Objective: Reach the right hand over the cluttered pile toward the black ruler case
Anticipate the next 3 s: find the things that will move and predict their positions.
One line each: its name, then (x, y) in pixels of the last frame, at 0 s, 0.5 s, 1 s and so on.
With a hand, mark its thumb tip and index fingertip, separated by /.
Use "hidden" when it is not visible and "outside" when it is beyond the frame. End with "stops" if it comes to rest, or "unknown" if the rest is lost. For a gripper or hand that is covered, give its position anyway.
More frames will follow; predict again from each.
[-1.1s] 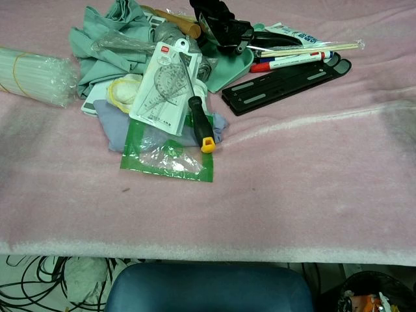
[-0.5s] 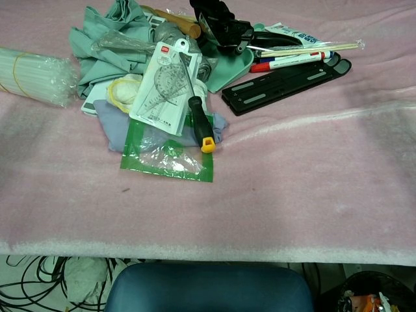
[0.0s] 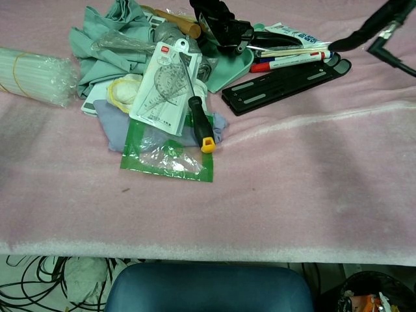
black elastic head strap: (221, 25) (221, 25) (221, 24) (218, 19) (214, 5) (218, 18) (203, 38)
right robot hand: (330, 47)/(354, 0) (248, 39)/(260, 0) (225, 35)/(226, 2) (213, 21)/(213, 6) (208, 3)/(211, 0) outside outside

